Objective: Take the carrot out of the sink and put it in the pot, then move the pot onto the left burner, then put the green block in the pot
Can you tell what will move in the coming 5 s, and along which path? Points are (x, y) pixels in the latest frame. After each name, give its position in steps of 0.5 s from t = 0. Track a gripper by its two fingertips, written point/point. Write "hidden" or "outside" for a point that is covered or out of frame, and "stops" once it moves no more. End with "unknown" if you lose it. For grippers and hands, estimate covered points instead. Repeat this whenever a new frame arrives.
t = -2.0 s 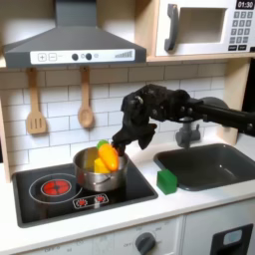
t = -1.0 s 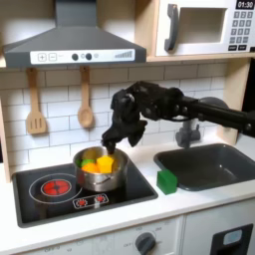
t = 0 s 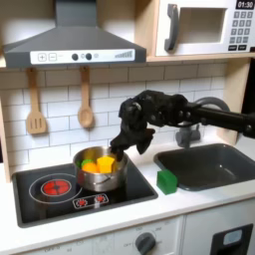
orange toy carrot: (90, 168) (90, 168) (90, 168) (90, 168) (89, 168) (89, 168) (88, 169) (86, 172) (84, 171) (77, 171) (67, 174)
steel pot: (101, 169) (101, 169) (100, 169) (99, 169) (98, 169) (98, 169) (98, 169) (96, 171) (93, 171) (86, 170) (75, 173)
yellow block: (105, 166) (104, 166) (102, 164) (101, 164) (101, 163) (101, 163) (100, 164) (98, 166) (95, 165) (87, 165) (76, 167)
gripper: (116, 155)/(135, 149) (112, 166)/(130, 160) (102, 160)/(120, 156) (104, 161)/(122, 156) (107, 166)/(125, 161) (111, 163)/(129, 158) (116, 161)/(123, 160) (119, 160)/(120, 160) (118, 158)/(118, 158) (108, 158)/(109, 157) (98, 160)/(98, 160)

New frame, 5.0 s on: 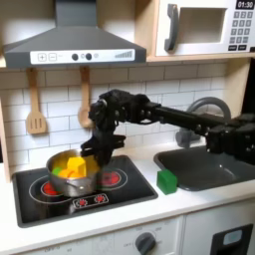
orange toy carrot: (67, 174) (57, 175) (51, 175) (49, 175) stops
steel pot: (75, 173) (66, 174) (59, 174) (58, 174) stops
yellow block: (76, 167) (68, 168) (61, 168) (59, 168) stops
gripper: (98, 160)/(98, 160) (88, 161)/(89, 160) (82, 160)/(82, 160) (77, 160)/(79, 159) (76, 160)/(91, 155) (79, 138)/(98, 131) (98, 141)/(118, 133) (97, 174)/(117, 164) (85, 185)/(104, 175) (89, 184)/(93, 182) (88, 187)/(88, 187)

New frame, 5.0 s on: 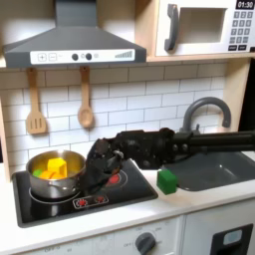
gripper: (88, 187)/(88, 187) (85, 189)/(85, 189) (83, 193)/(83, 193) (83, 193)/(83, 193) (82, 194)/(82, 194) (80, 195)/(80, 195) (80, 195)/(80, 195) (81, 198)/(81, 198) (83, 200)/(83, 200) (89, 195)/(89, 195) (100, 174)/(100, 174)

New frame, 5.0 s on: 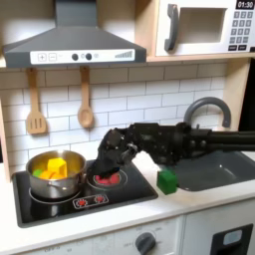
green block: (167, 182) (167, 182) (167, 182) (167, 182) (167, 182) (167, 182) (167, 182) (165, 183) (167, 186) (169, 186) (169, 186)
gripper: (100, 174)/(100, 174) (137, 172)/(137, 172) (162, 168)/(168, 165) (165, 156)/(184, 148) (157, 154)/(174, 147) (158, 160)/(176, 154) (158, 166)/(176, 160) (154, 170)/(172, 164) (152, 177)/(169, 171) (153, 166)/(171, 159) (159, 167)/(178, 160)

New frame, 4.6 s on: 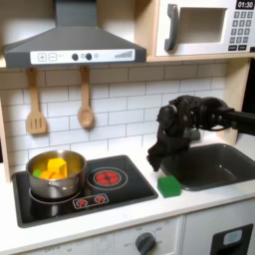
green block: (169, 186) (169, 186) (169, 186) (169, 186) (169, 186) (169, 186) (169, 186) (169, 186) (170, 186) (170, 184) (161, 173)
gripper: (155, 166)/(172, 160) (159, 168)/(178, 161) (154, 176)/(173, 170) (155, 180)/(174, 174) (160, 181)/(179, 175) (159, 185)/(178, 179) (159, 187)/(178, 182) (158, 189)/(176, 183) (159, 187)/(173, 183) (160, 186)/(173, 181) (152, 169)/(166, 164)

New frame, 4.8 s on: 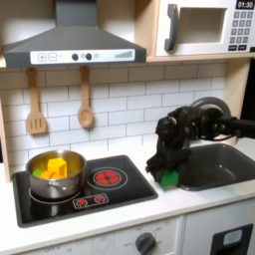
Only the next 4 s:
green block: (167, 177) (152, 166) (136, 155) (118, 151) (97, 150) (81, 152) (67, 157) (68, 165) (70, 171)
gripper: (156, 176)/(170, 171) (145, 160)/(158, 155) (127, 152)/(140, 146) (108, 150)/(121, 143) (86, 149)/(99, 142) (65, 150)/(79, 141) (54, 157)/(67, 149) (54, 170)/(67, 161) (54, 176)/(71, 164)

